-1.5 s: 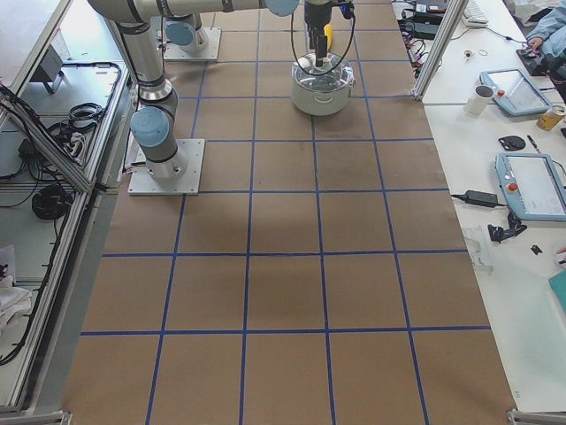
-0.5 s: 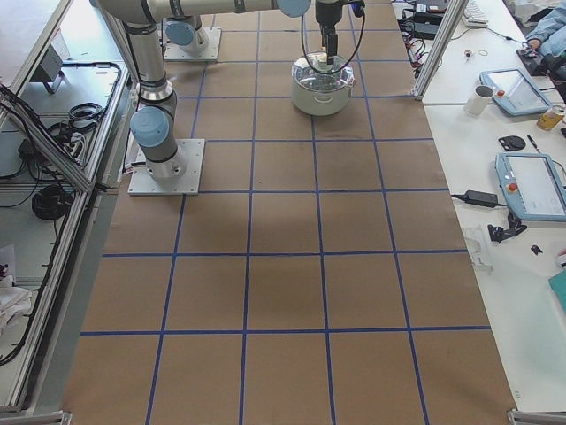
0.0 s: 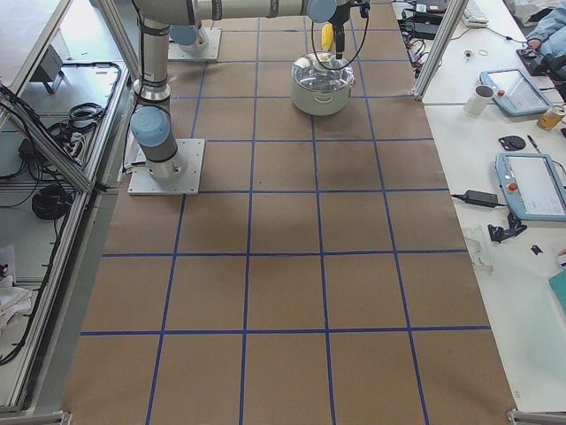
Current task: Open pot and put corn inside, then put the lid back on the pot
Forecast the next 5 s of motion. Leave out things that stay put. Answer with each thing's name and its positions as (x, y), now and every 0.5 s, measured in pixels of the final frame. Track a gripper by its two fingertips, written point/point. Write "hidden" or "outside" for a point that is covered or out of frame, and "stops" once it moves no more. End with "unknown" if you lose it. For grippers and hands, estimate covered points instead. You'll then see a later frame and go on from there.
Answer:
glass pot lid: (323, 71) (323, 71) (323, 71) (323, 71) (323, 71) (328, 72) (332, 73) (333, 77) (331, 86) (329, 94) (328, 96)
robot's left gripper: outside (316, 4)/(334, 8) (319, 24)/(337, 27) (322, 29)/(339, 32) (320, 33)/(337, 37) (320, 37)/(336, 41) (320, 39)/(335, 43) (324, 36)/(332, 37) (326, 16)/(333, 16) (335, 21)/(342, 21) (333, 45)/(341, 44)
robot's right gripper: (337, 44)/(339, 60) (331, 46)/(331, 61) (327, 51)/(327, 66) (325, 55)/(325, 70) (325, 61)/(325, 69) (326, 57)/(327, 66) (329, 49)/(330, 57) (332, 72)/(335, 81) (330, 81)/(334, 91) stops

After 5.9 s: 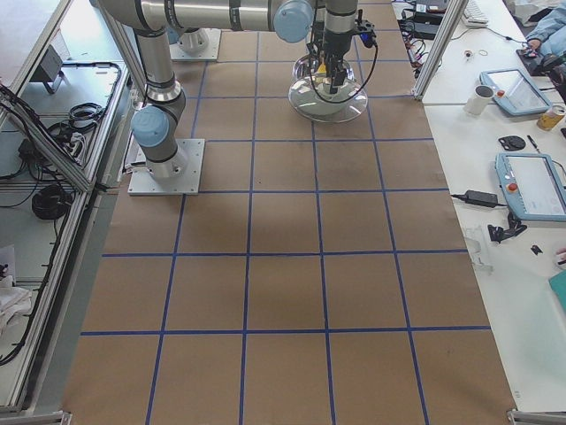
glass pot lid: (328, 97) (328, 97) (328, 97) (332, 92) (336, 81) (335, 64) (331, 59) (328, 59) (327, 62) (325, 64) (324, 67)
yellow corn cob: (325, 68) (326, 74) (327, 80) stops
robot's left gripper: (324, 70)/(332, 70) (320, 71)/(335, 72) (321, 62)/(338, 64) (329, 32)/(345, 36) (332, 3)/(340, 12) outside outside outside outside stops
robot's right gripper: (330, 84)/(334, 93) (330, 84)/(334, 93) (330, 84)/(334, 93) (332, 82)/(335, 91) (338, 70)/(341, 80) (339, 53)/(340, 62) (333, 48)/(333, 58) (329, 52)/(329, 61) (326, 55)/(327, 64) stops

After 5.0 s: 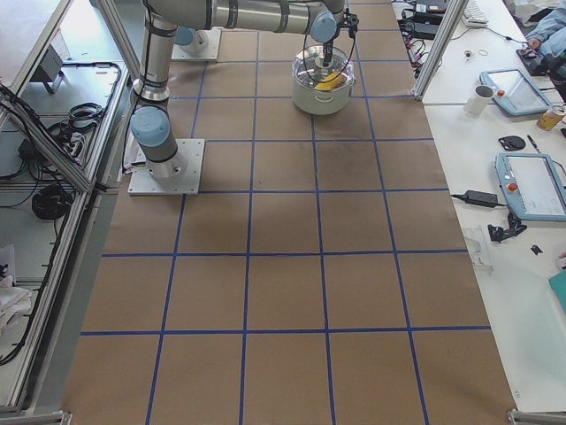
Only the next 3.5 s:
robot's right gripper: (326, 58)/(326, 67) (326, 58)/(326, 67) (325, 56)/(325, 69) (329, 49)/(330, 64) (328, 46)/(331, 63) (320, 43)/(323, 60) stops

